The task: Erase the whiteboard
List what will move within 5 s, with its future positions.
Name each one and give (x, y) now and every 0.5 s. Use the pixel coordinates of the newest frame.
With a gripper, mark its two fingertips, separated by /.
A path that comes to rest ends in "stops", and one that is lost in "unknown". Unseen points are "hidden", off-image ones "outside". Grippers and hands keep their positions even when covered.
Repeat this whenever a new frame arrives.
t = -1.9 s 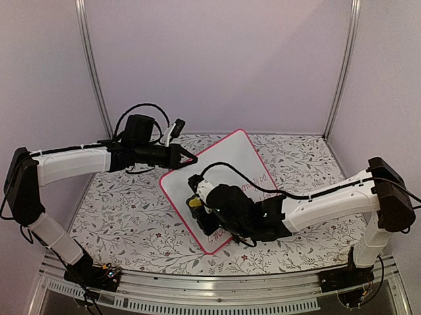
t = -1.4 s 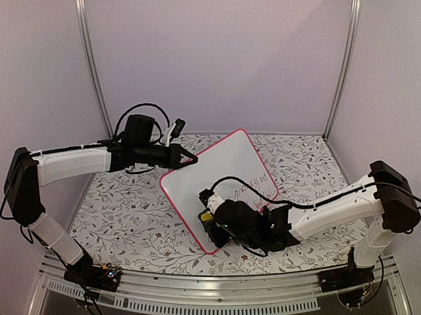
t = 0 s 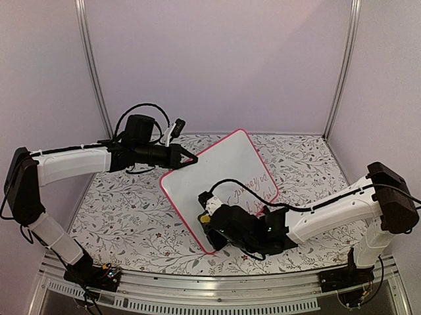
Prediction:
yellow and black eraser: (207, 222) (208, 202) (212, 199) (216, 209) (213, 204) (209, 192) (215, 197) (218, 204) (200, 207) (193, 214) (203, 205)
robot's right gripper: (204, 224)/(212, 219) (205, 194)/(214, 189) (210, 201)/(218, 197) (214, 215)/(222, 211) (210, 211)/(219, 206) (207, 192)/(216, 187) (212, 197)/(220, 194) (218, 208)/(226, 204) (195, 208)/(203, 203) (189, 213)/(197, 208) (204, 225)/(212, 219)

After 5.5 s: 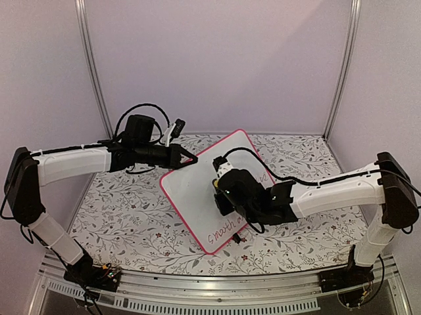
yellow and black eraser: (219, 188) (217, 187) (215, 187) (216, 189) (218, 193) (218, 193) (218, 191) (224, 195) (230, 201) (231, 197) (231, 190)
robot's right gripper: (217, 190)/(226, 186) (223, 201)/(232, 198) (216, 195)/(225, 191) (218, 194)/(226, 190) (223, 203)/(231, 200) (215, 193)/(223, 190) (215, 191)/(223, 188) (223, 199)/(231, 196) (229, 203)/(237, 201) (231, 198)/(239, 195) (232, 197)/(240, 194)

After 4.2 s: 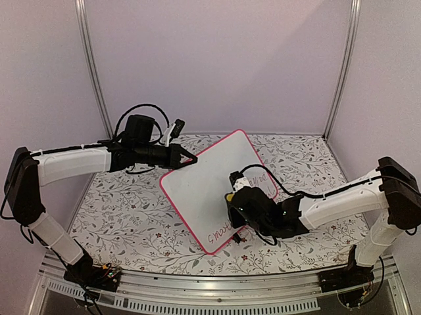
yellow and black eraser: (232, 202) (231, 195) (231, 188) (226, 182) stops
robot's right gripper: (230, 203)/(237, 201) (232, 198)/(240, 195) (232, 195)/(240, 192) (224, 183)/(232, 181) stops

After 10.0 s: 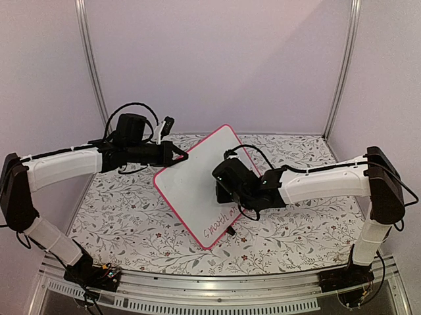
yellow and black eraser: (223, 181) (223, 181) (223, 181) (223, 181) (224, 182) (226, 183) (227, 183) (227, 186) (224, 185) (224, 194) (225, 198)
robot's right gripper: (221, 185)/(229, 184) (221, 185)/(229, 184) (221, 185)/(229, 184) (221, 185)/(230, 184) (223, 187)/(231, 186) (223, 180)/(231, 179) (218, 176)/(225, 174) (223, 189)/(229, 188) (218, 184)/(225, 183) (218, 197)/(225, 195) (220, 197)/(227, 195)

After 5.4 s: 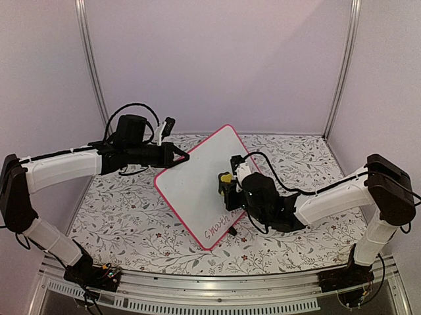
yellow and black eraser: (226, 184) (237, 199) (228, 185) (228, 181) (234, 185) (241, 190) (230, 182) (229, 181) (230, 179) (233, 181) (232, 176)
robot's right gripper: (221, 184)/(229, 182) (233, 199)/(240, 197) (218, 176)/(225, 175) (228, 190)/(236, 189) (230, 185)/(238, 184) (237, 189)/(244, 189) (227, 184)/(234, 182) (226, 186)/(233, 185) (228, 182)/(235, 181) (230, 182)/(236, 181) (229, 178)/(236, 178)

